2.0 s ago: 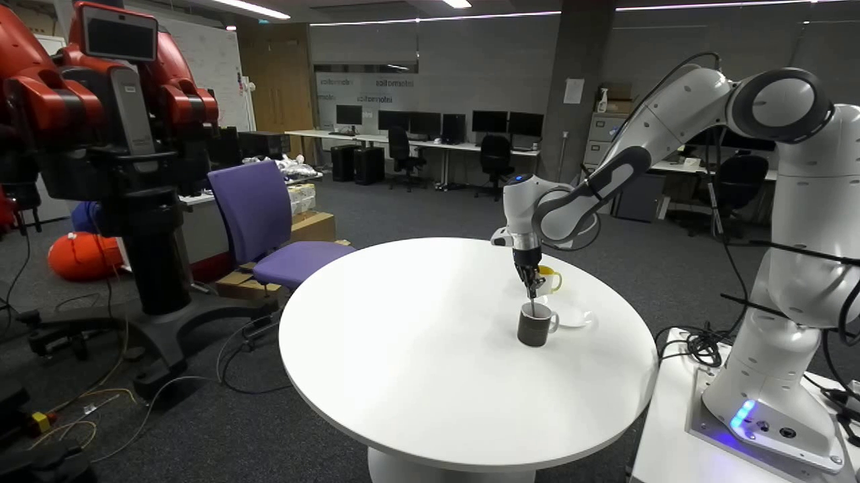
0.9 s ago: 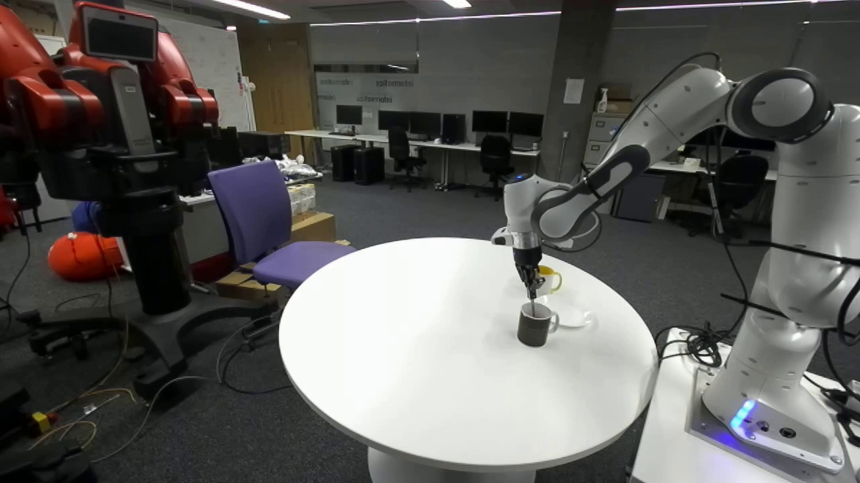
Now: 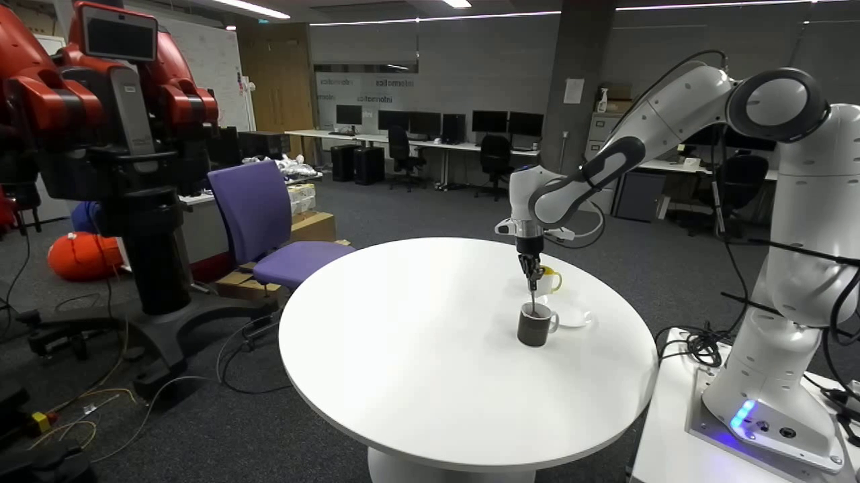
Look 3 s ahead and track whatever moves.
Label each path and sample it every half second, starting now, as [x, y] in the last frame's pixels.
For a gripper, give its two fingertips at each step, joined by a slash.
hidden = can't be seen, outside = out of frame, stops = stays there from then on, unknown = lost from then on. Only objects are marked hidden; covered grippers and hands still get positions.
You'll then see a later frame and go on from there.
gripper: [532, 290]/[532, 290] [531, 279]/[532, 279] [535, 284]/[535, 284] [538, 287]/[539, 288] [532, 282]/[542, 288] [526, 258]/[537, 266] [538, 239]/[542, 246]

